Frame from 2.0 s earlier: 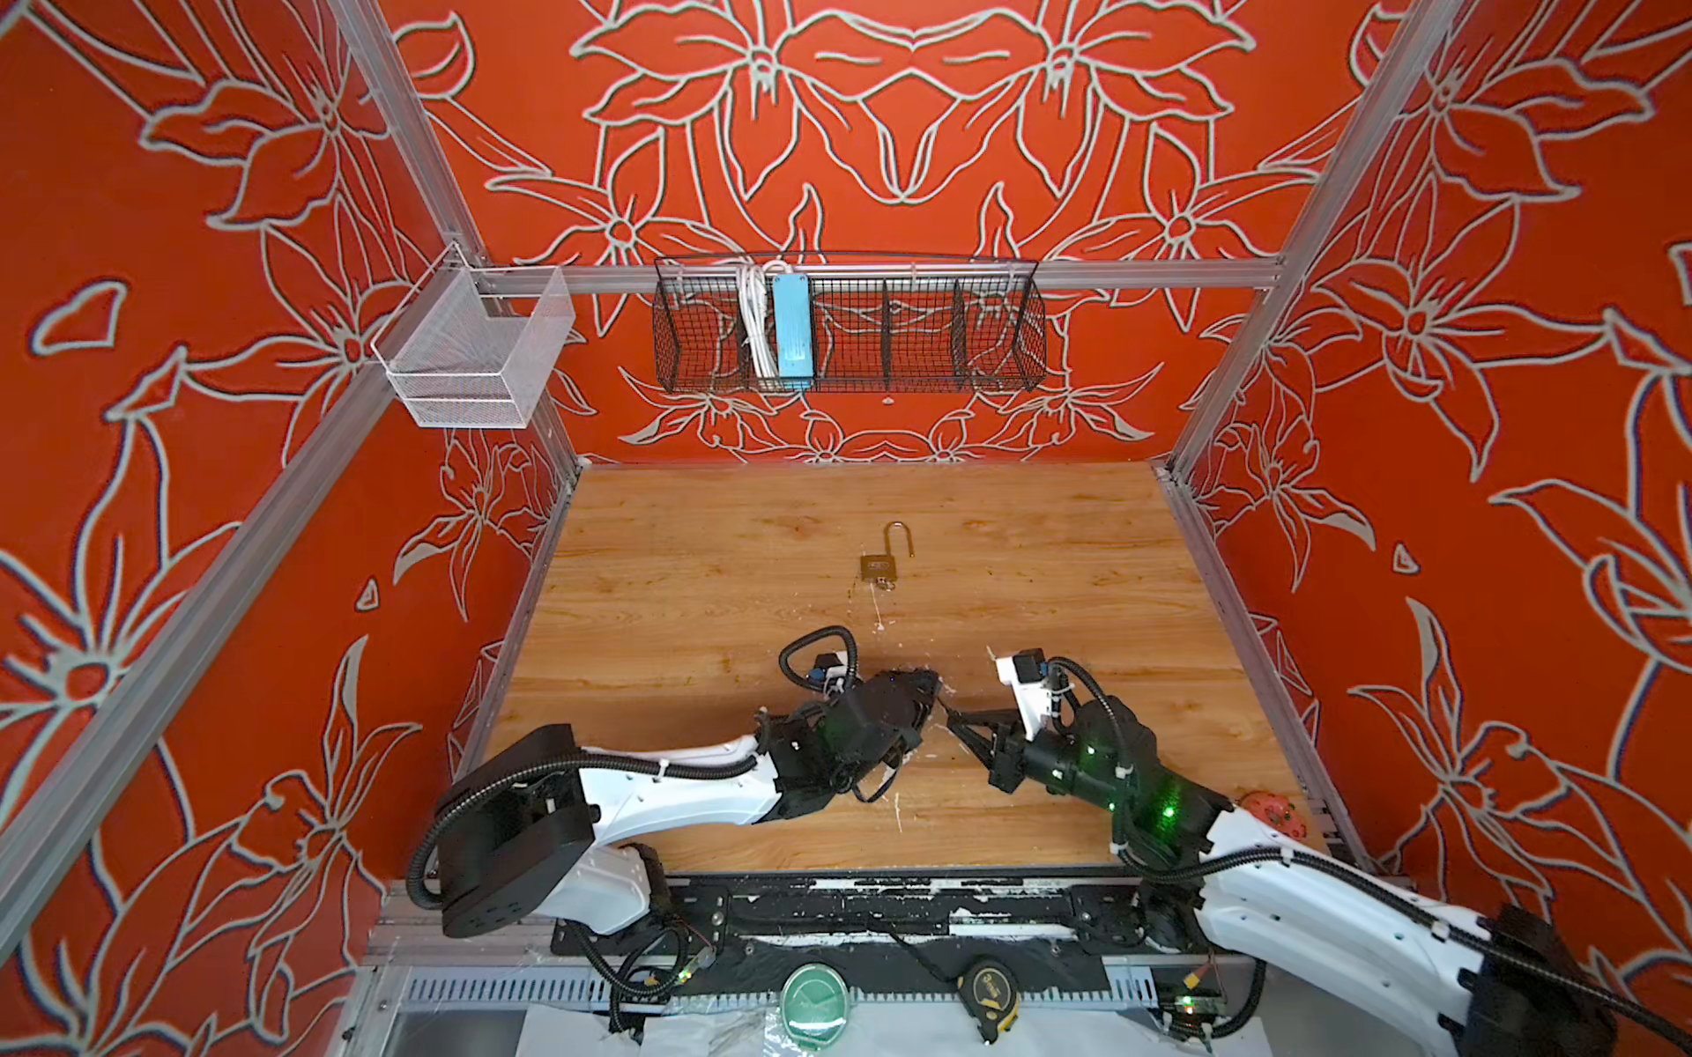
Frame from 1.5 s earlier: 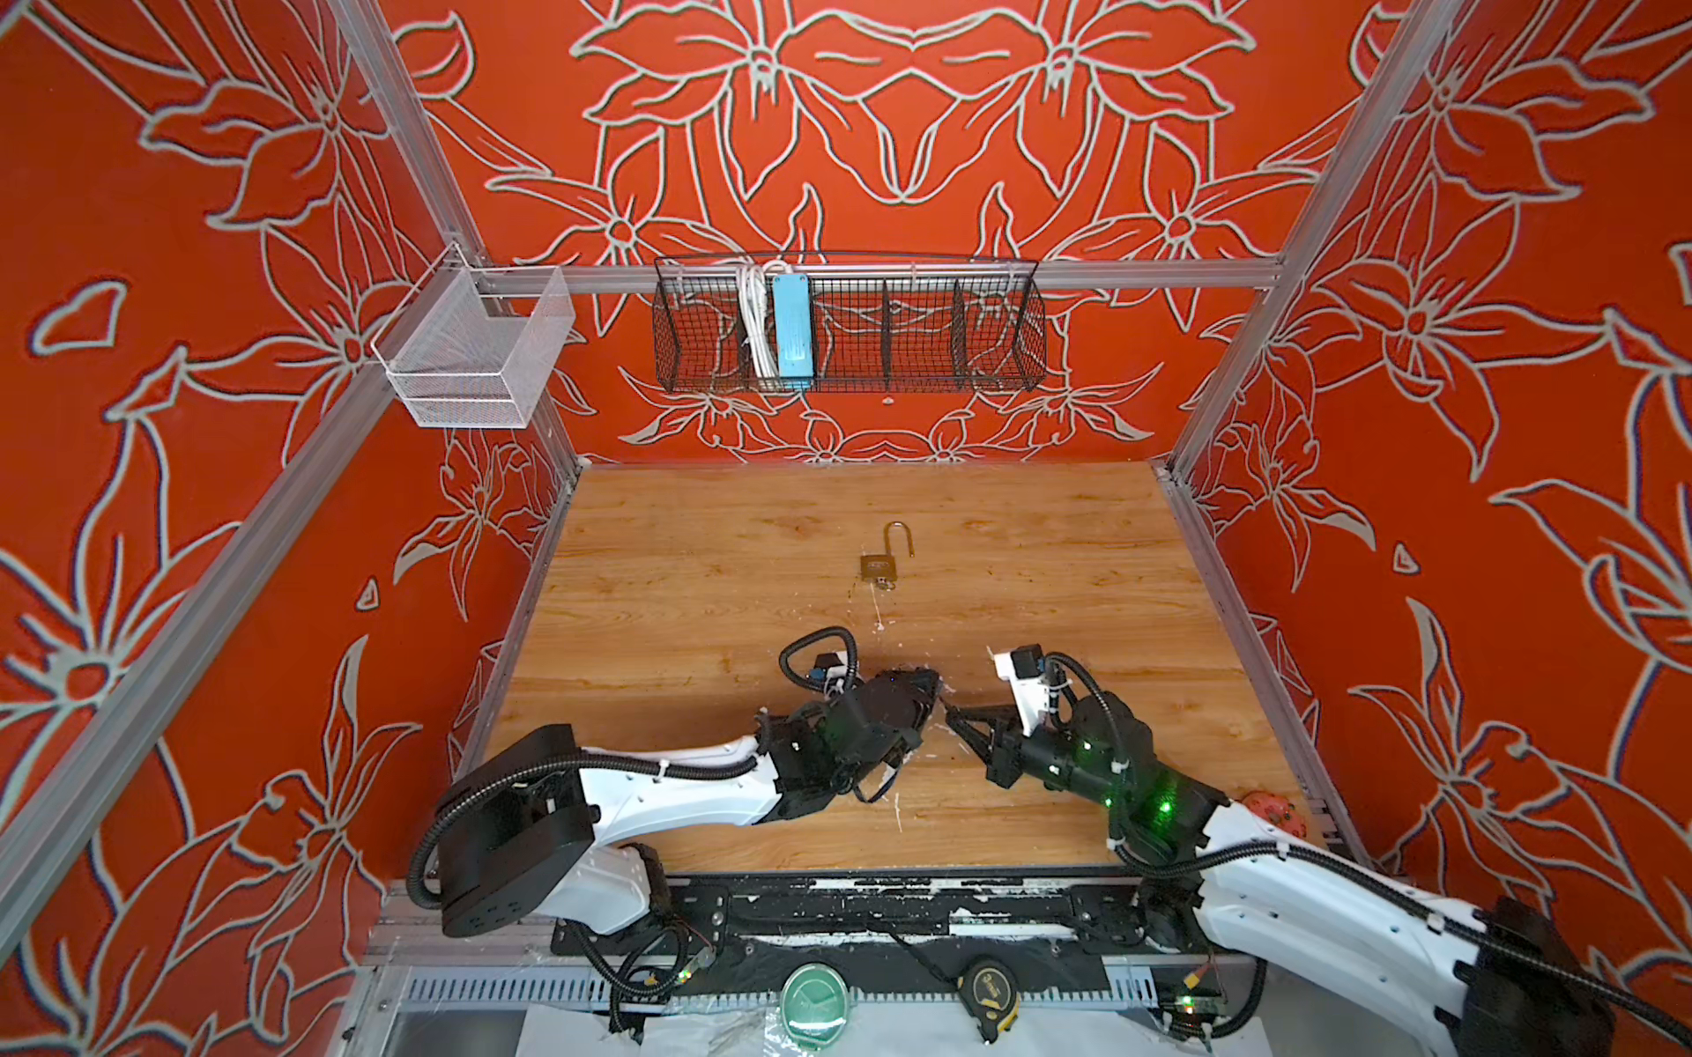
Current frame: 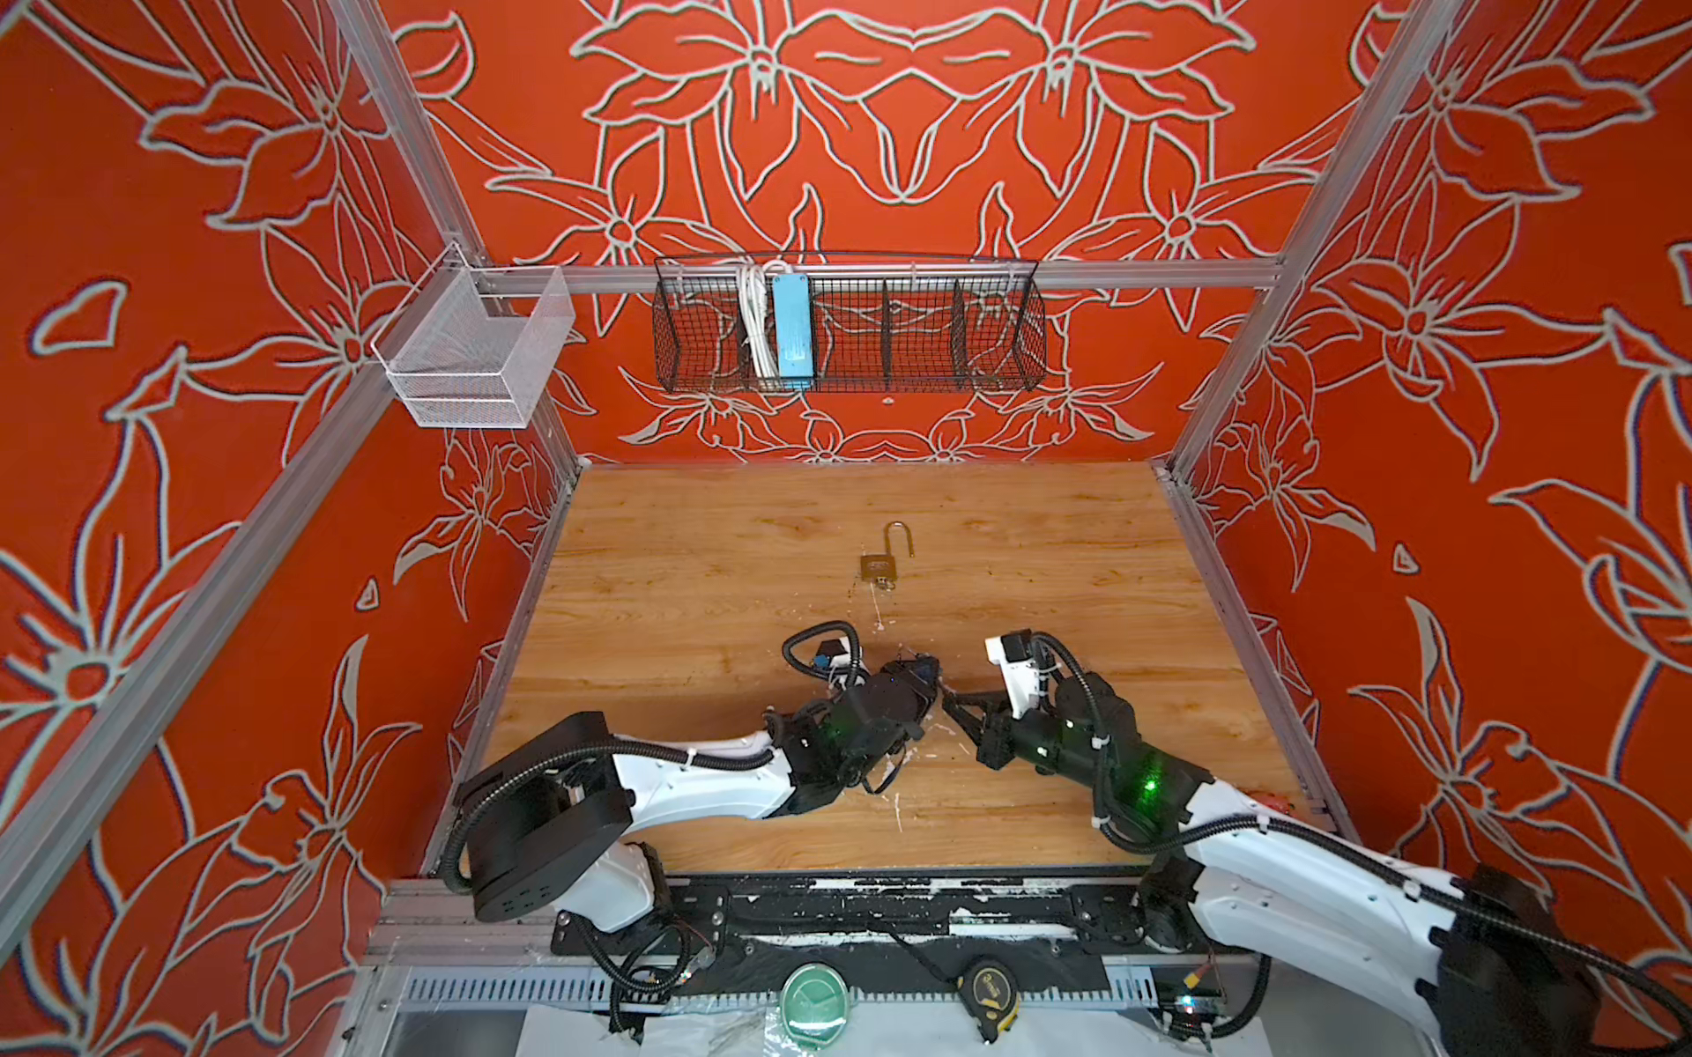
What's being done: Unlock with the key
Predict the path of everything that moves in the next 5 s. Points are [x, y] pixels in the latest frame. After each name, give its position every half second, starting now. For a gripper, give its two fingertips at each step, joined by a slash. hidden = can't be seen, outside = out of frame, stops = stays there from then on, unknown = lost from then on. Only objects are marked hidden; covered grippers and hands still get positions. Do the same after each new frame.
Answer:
blue padlock: [925, 669] [933, 674] [936, 674] [934, 666] [929, 659] [962, 658] [903, 700] hidden [833, 772] stops
small key: [941, 690] [947, 698] [949, 698] [949, 694] [947, 686] hidden [965, 777] [965, 777] hidden hidden hidden
robot's left gripper: [928, 683]/[938, 666] [934, 691]/[945, 674] [937, 690]/[948, 673] [937, 683]/[950, 668] [936, 675]/[949, 661] [981, 672]/[994, 659] [872, 732]/[892, 719] [816, 773]/[839, 763] [815, 774]/[849, 759] [828, 742]/[863, 728] [829, 739]/[865, 727]
robot's right gripper: [943, 702]/[945, 701] [948, 710]/[950, 708] [951, 707]/[953, 706] [952, 701]/[954, 700] [953, 692]/[955, 690] [954, 683]/[955, 682] [972, 691]/[985, 685] [971, 774]/[985, 772] [961, 773]/[976, 769] [954, 768]/[964, 764] [959, 781]/[971, 777]

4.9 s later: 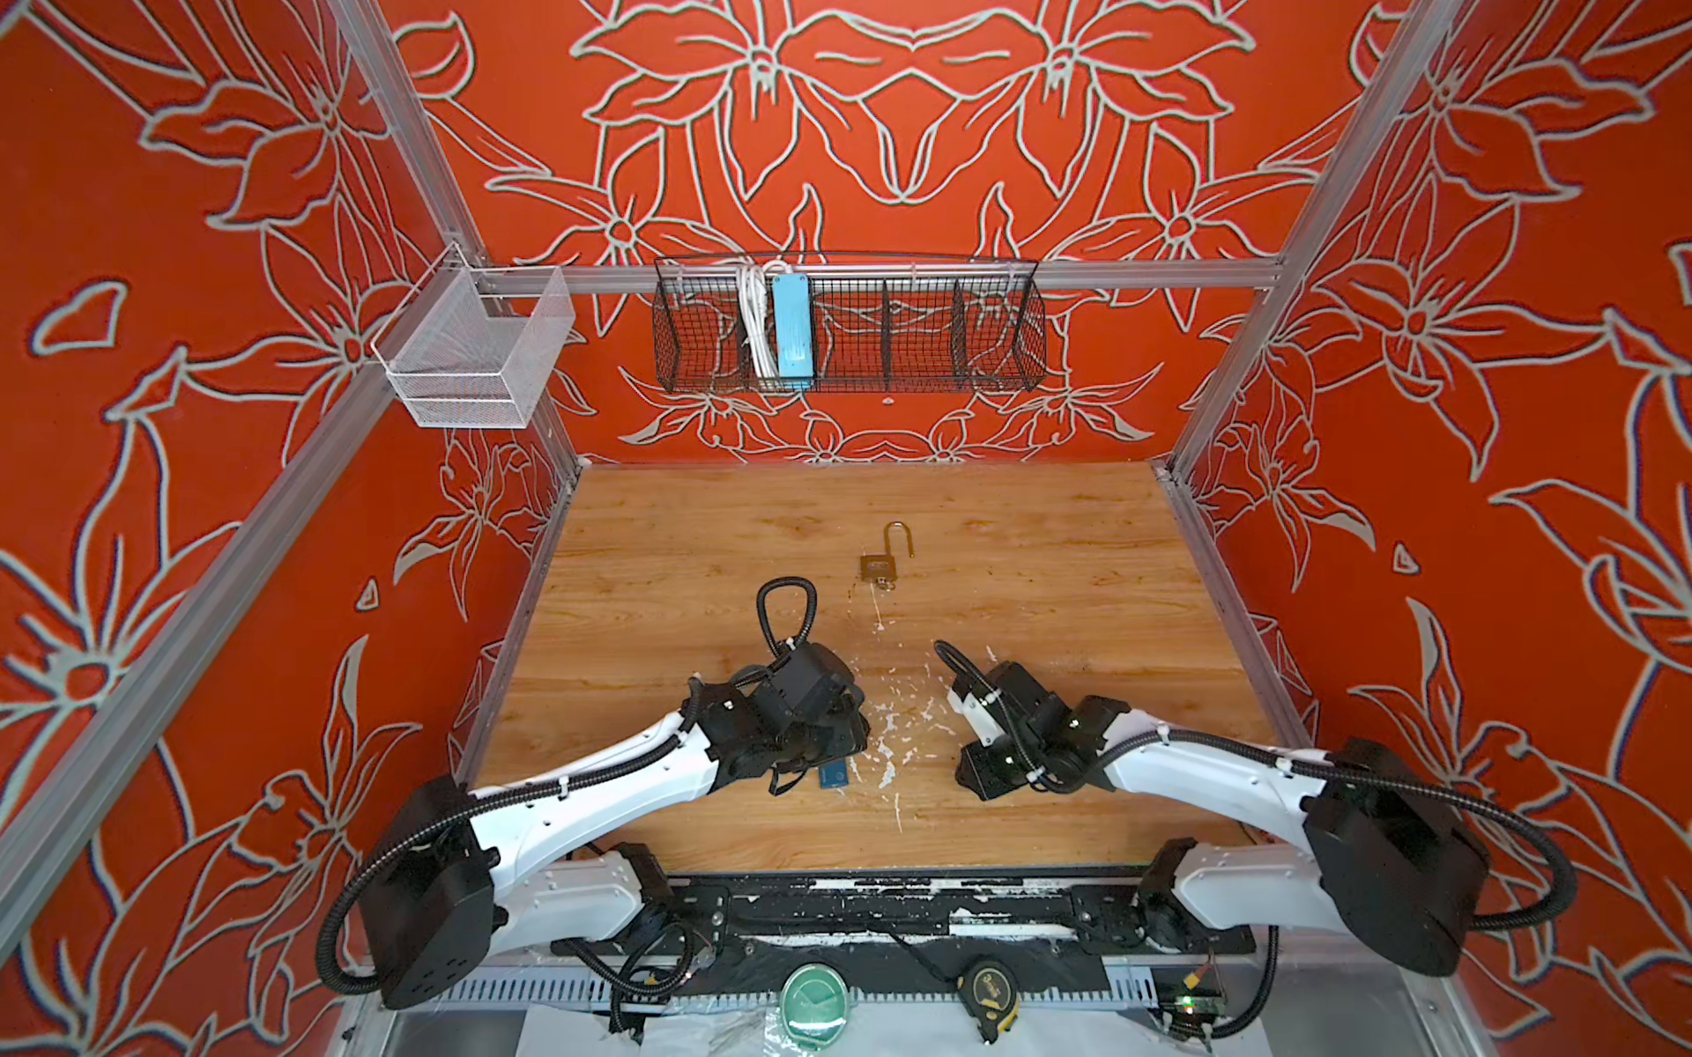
small key: hidden hidden hidden [936, 724] [933, 724] [930, 725] hidden [886, 687] hidden hidden hidden
robot's left gripper: [830, 738]/[865, 726] [829, 743]/[865, 731] [830, 743]/[865, 731] [906, 720]/[930, 696] [932, 726]/[948, 700] [936, 706]/[938, 703] [915, 703]/[915, 703] [874, 696]/[875, 696] [893, 677]/[893, 677] stops
robot's right gripper: [959, 779]/[970, 775] [950, 772]/[960, 769] [953, 755]/[954, 754] [945, 732]/[946, 731] [932, 736]/[933, 734] [934, 735]/[934, 734] [935, 740]/[947, 722] [905, 724]/[921, 702] [885, 721]/[891, 703] [881, 724]/[885, 709] [877, 718]/[878, 715]

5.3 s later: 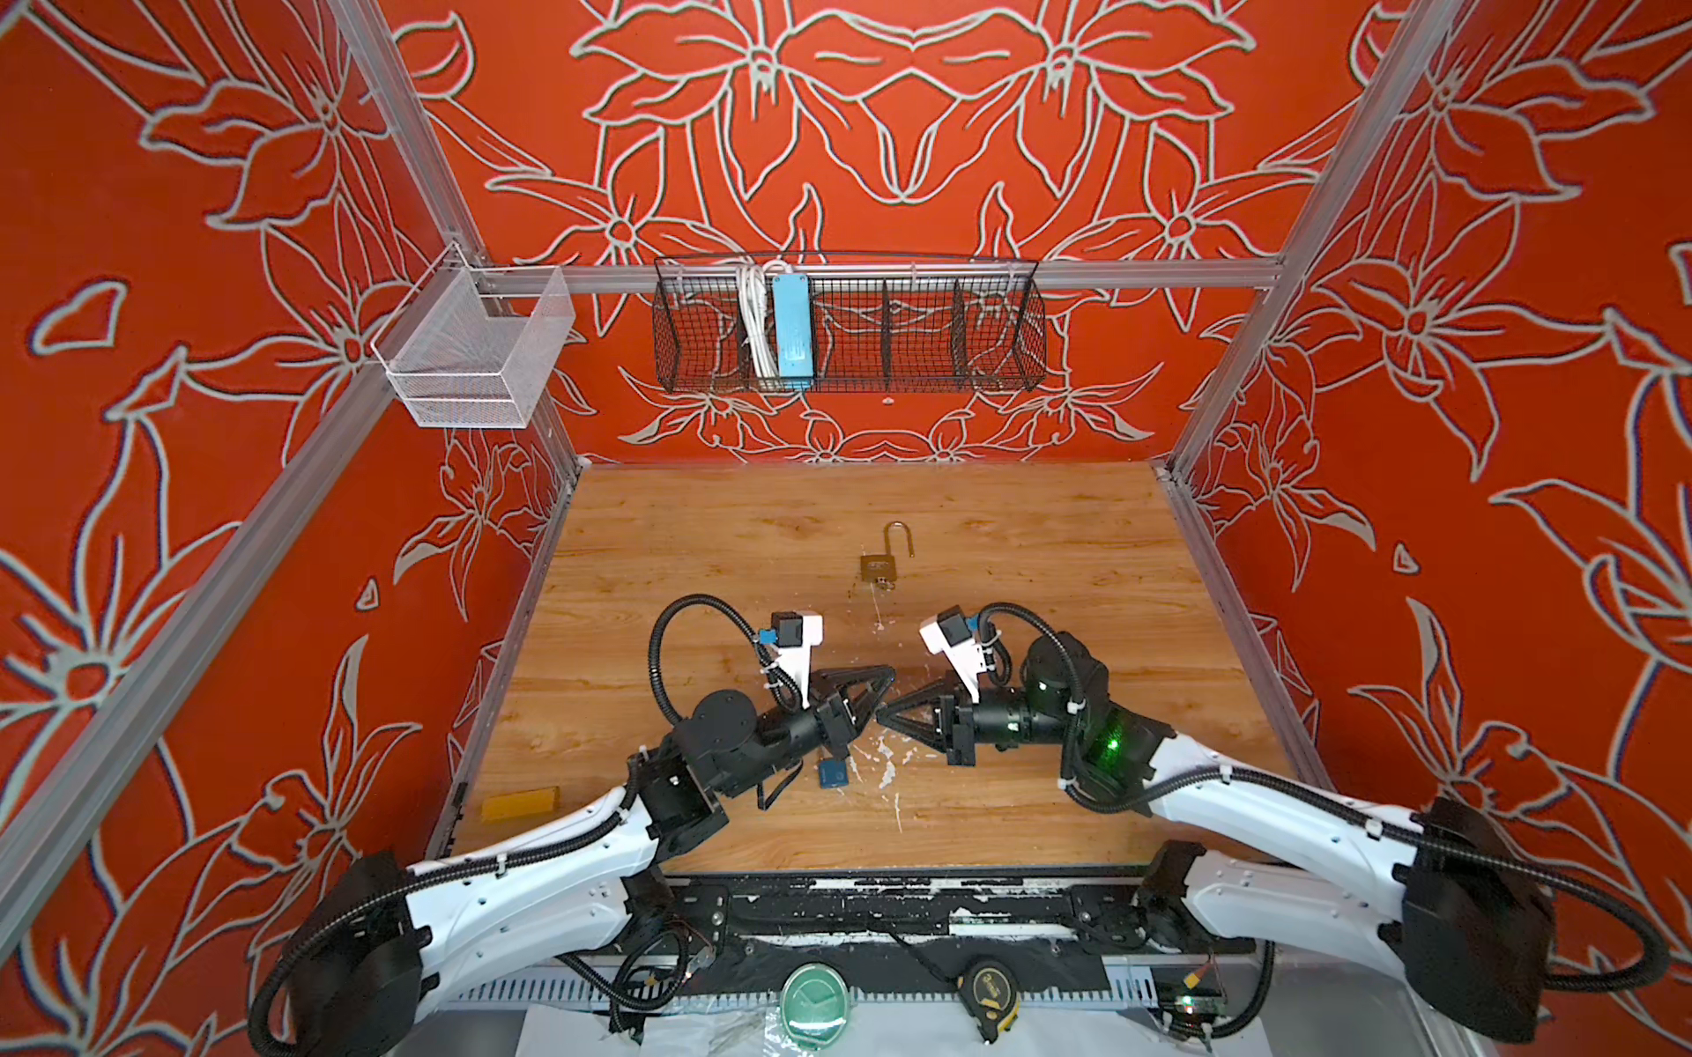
blue padlock: [833, 772] [833, 772] [833, 772] [833, 772] [833, 772] hidden [883, 724] stops
small key: hidden [906, 736] [930, 758] [933, 764] [936, 769] [937, 771] [925, 769] [906, 768] [899, 764] stops
robot's left gripper: [889, 671]/[893, 673] [777, 686]/[825, 669] [804, 758]/[848, 748] [816, 770]/[851, 764] [823, 773]/[845, 769] [868, 742]/[886, 732] [874, 737]/[887, 724] stops
robot's right gripper: [879, 717]/[879, 716] [913, 734]/[914, 733] [945, 774]/[946, 774] [945, 773]/[946, 773] [944, 774]/[945, 773] [944, 774]/[945, 774] [935, 778]/[936, 778] [911, 775]/[912, 775] [906, 772]/[907, 771] stops

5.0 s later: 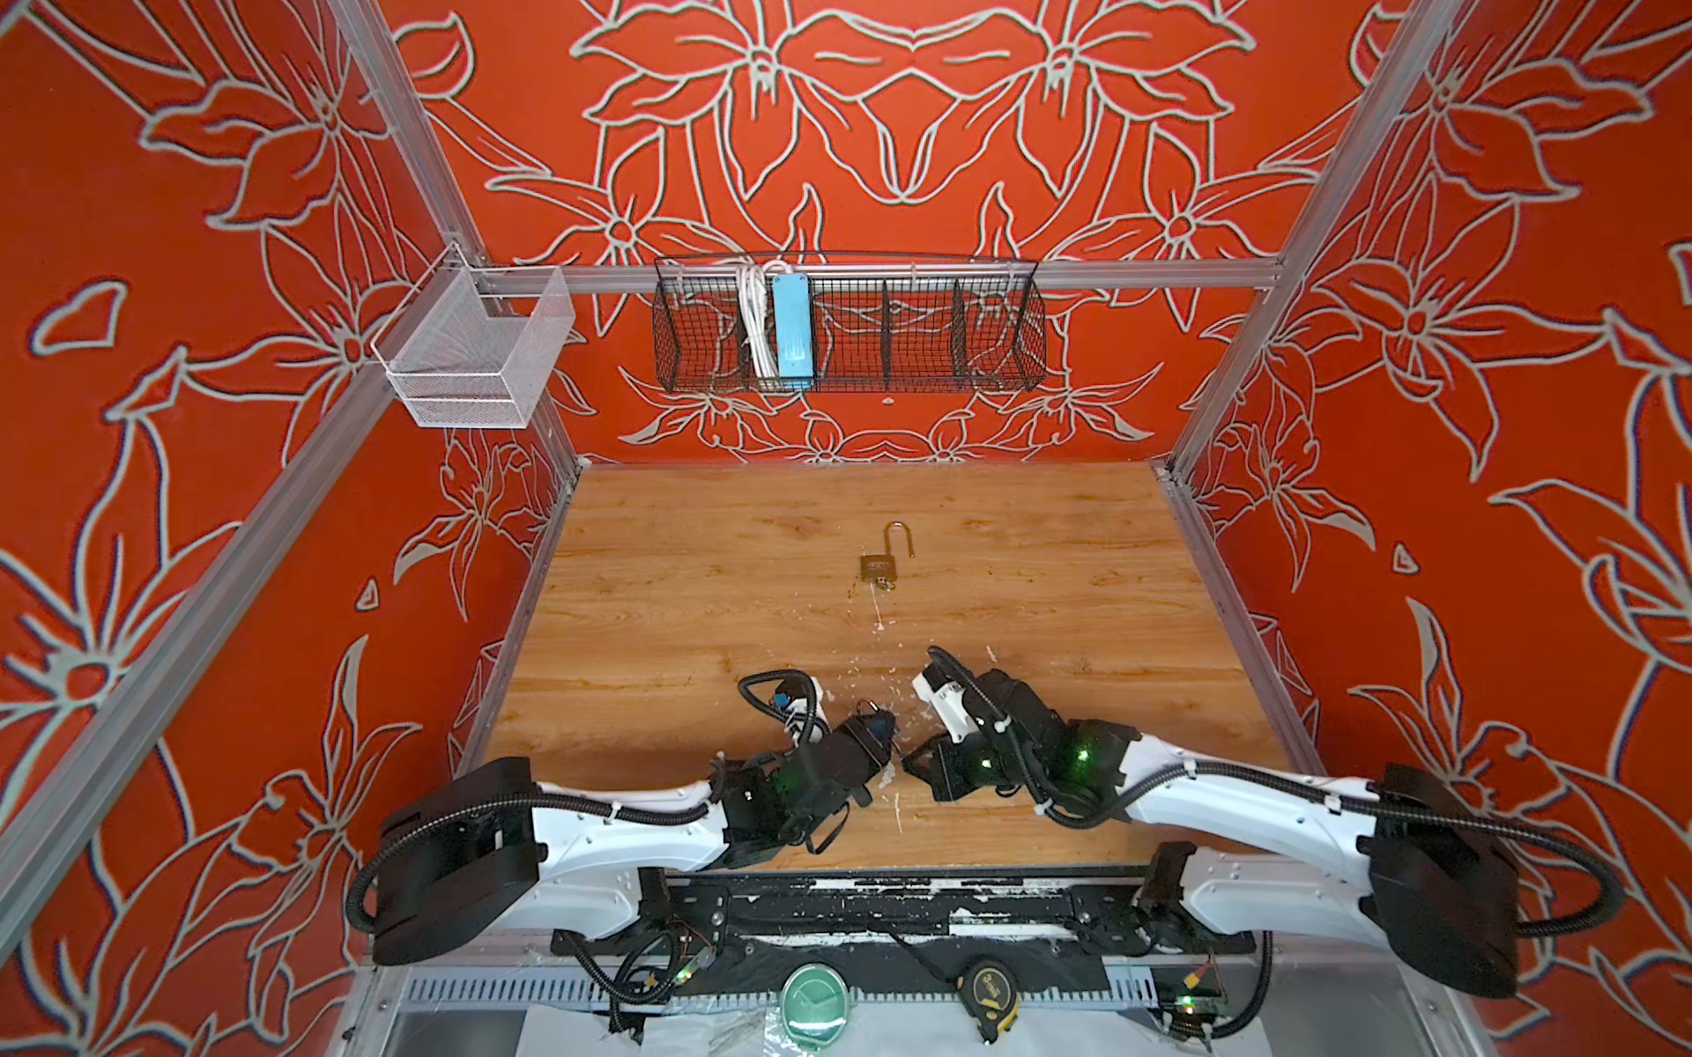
small key: [899, 756] [897, 757] [897, 759] [899, 761] [899, 753] [875, 740] [864, 732] hidden hidden hidden hidden
robot's left gripper: [877, 731]/[891, 720] [874, 728]/[887, 718] [878, 736]/[891, 727] [885, 743]/[900, 734] [887, 737]/[901, 728] [865, 718]/[879, 715] [856, 705]/[868, 707] [856, 707]/[868, 710] [842, 720]/[856, 724] [859, 735]/[872, 743] [878, 735]/[890, 744]
robot's right gripper: [906, 761]/[907, 761] [899, 759]/[901, 759] [903, 767]/[904, 766] [907, 764]/[908, 764] [906, 753]/[907, 753] [883, 739]/[884, 739] [871, 731]/[872, 730] [873, 734]/[874, 733] [898, 710]/[921, 697] [896, 701]/[914, 686] [895, 703]/[906, 690]

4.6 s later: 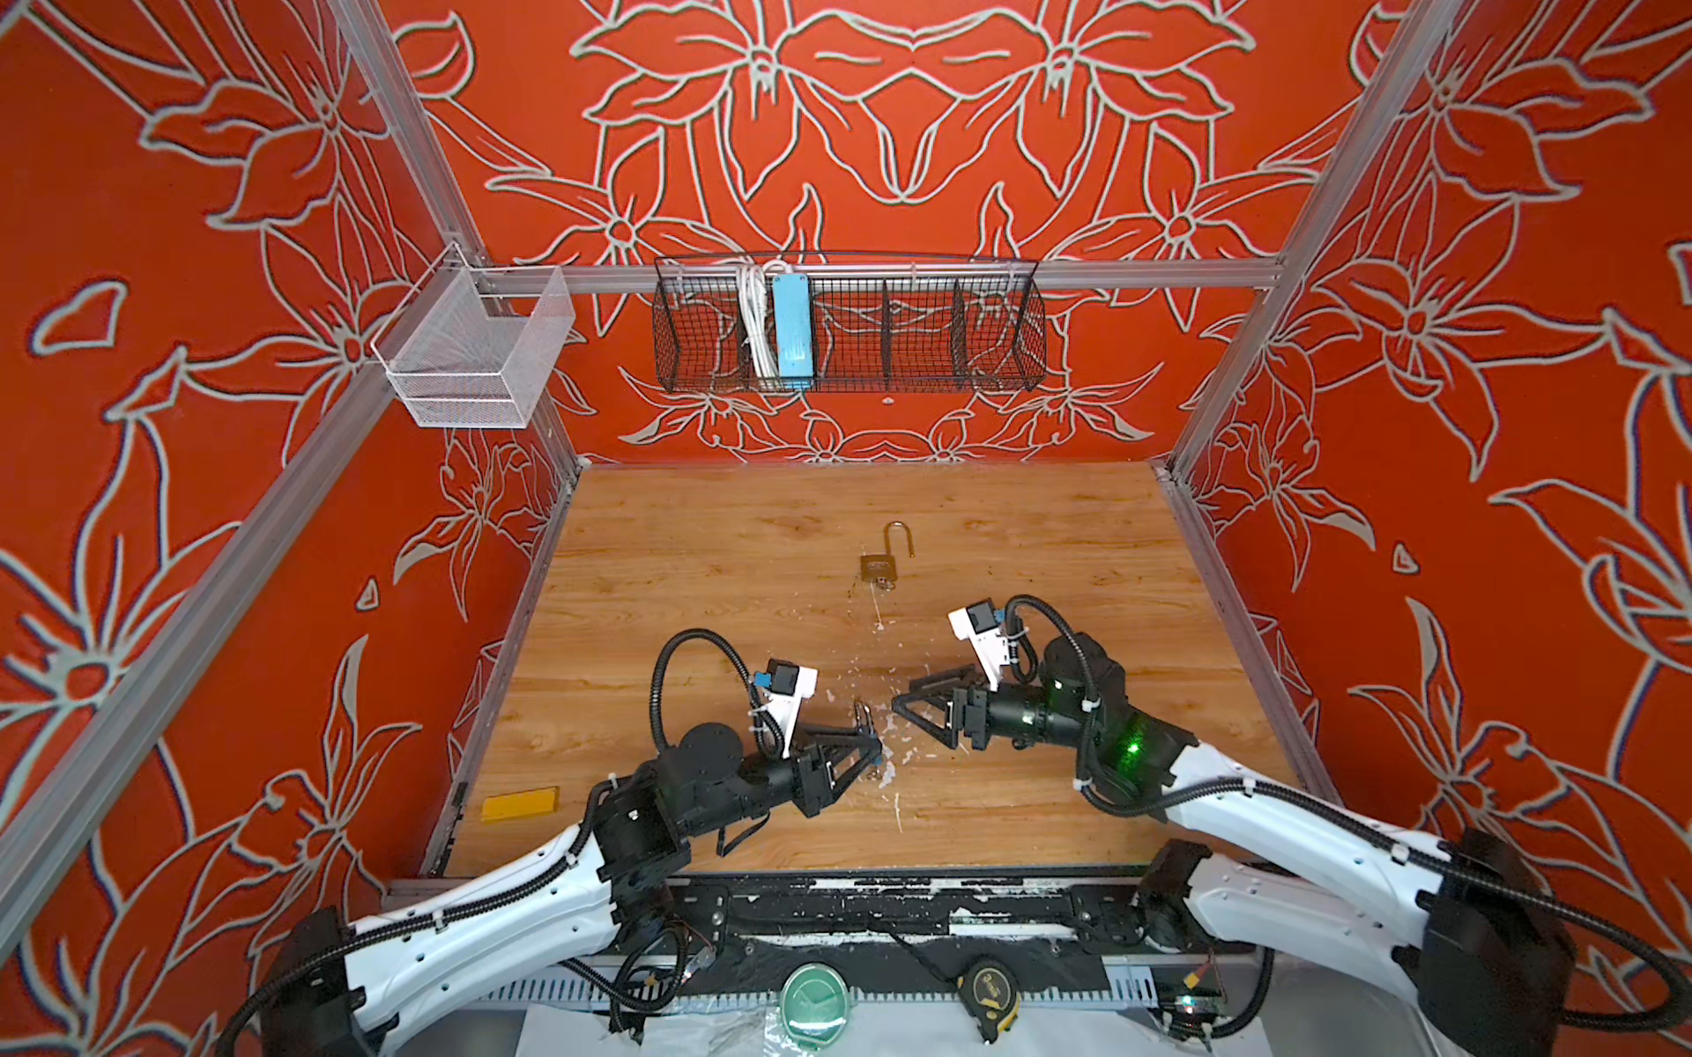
blue padlock: [867, 732] [886, 732] [896, 732] [895, 724] [894, 715] [894, 716] [895, 720] [896, 724] [897, 720] stops
robot's left gripper: [865, 736]/[877, 744] [880, 732]/[892, 741] [894, 731]/[905, 741] [894, 727]/[905, 736] [884, 720]/[899, 726] [880, 700]/[899, 704] stops
robot's right gripper: [895, 703]/[910, 688] [895, 703]/[906, 691] [888, 705]/[895, 693] [883, 697]/[892, 688] [896, 690]/[910, 684] [909, 683]/[925, 678] [923, 690]/[948, 679] [904, 690]/[918, 671] [908, 697]/[915, 686] stops

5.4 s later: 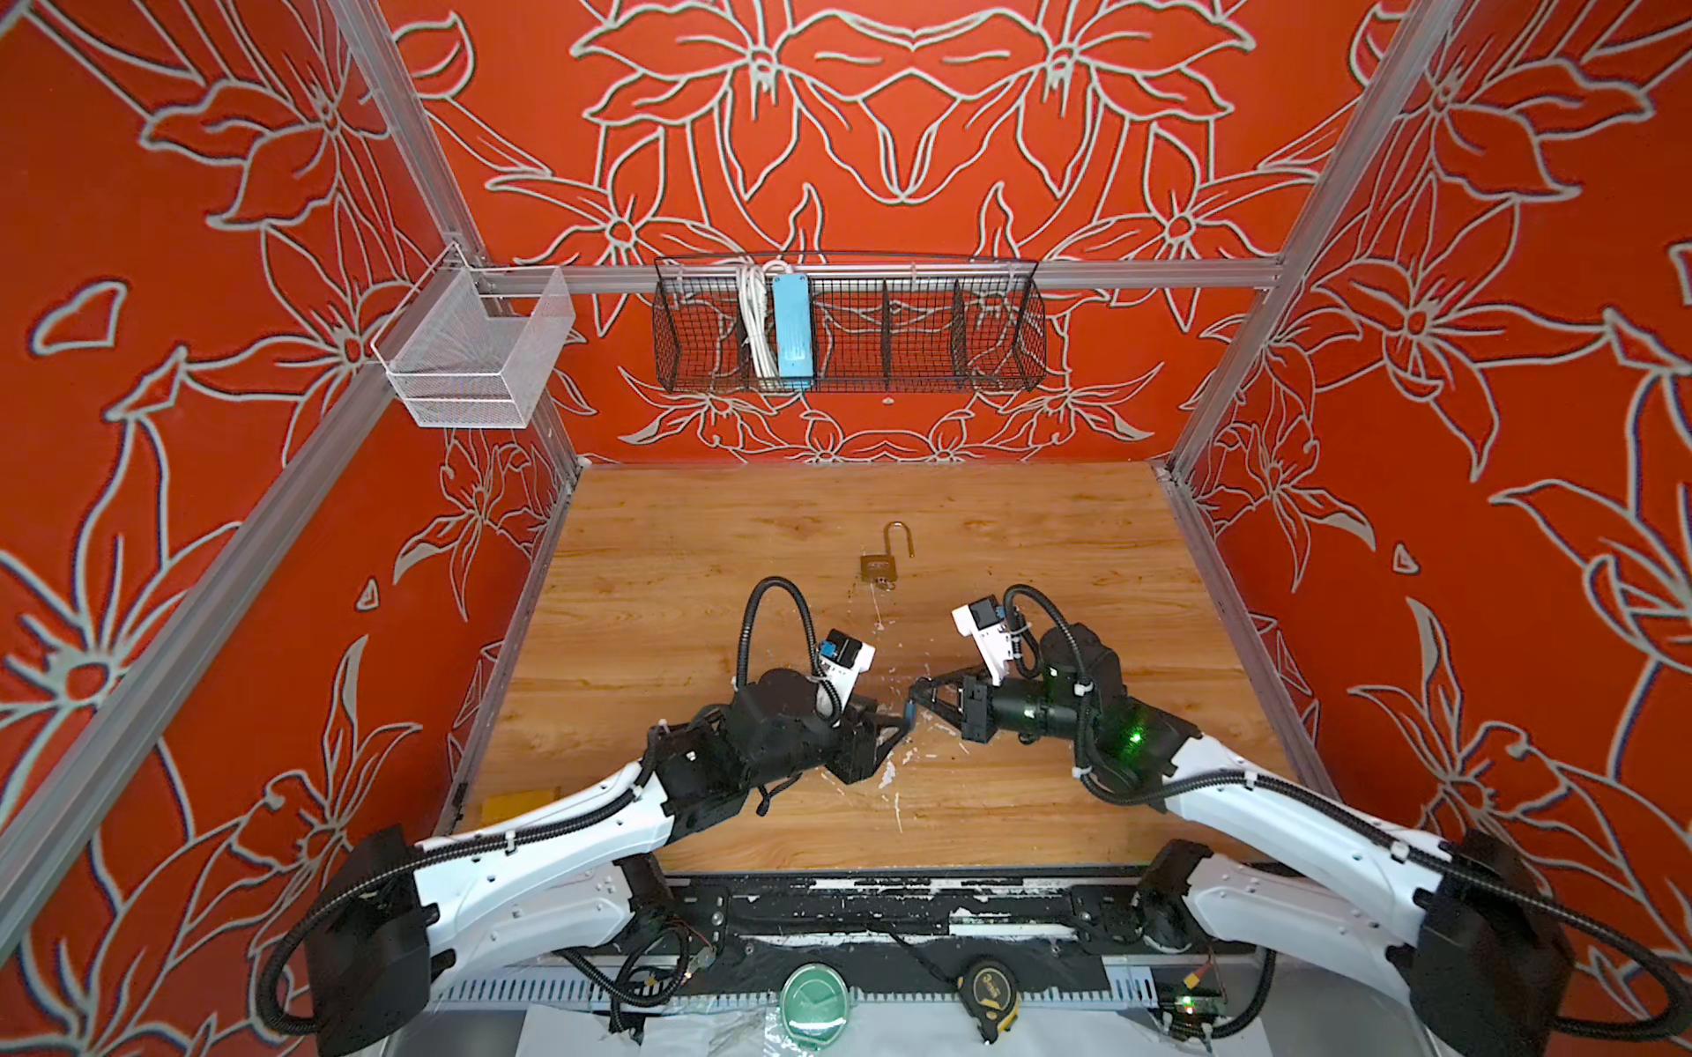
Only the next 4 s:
robot's left gripper: [879, 707]/[907, 726] [878, 710]/[904, 738] [900, 709]/[909, 744] [919, 715]/[915, 750] [916, 720]/[918, 742] [919, 711]/[924, 735] [927, 719]/[961, 759] [937, 680]/[983, 712] [922, 676]/[965, 697]
robot's right gripper: [911, 692]/[912, 691] [909, 703]/[910, 700] [919, 718]/[919, 715] [915, 716]/[915, 712] [923, 707]/[924, 704] [926, 688]/[928, 685] [929, 687]/[931, 684] [942, 668]/[944, 666] [947, 666]/[950, 664]

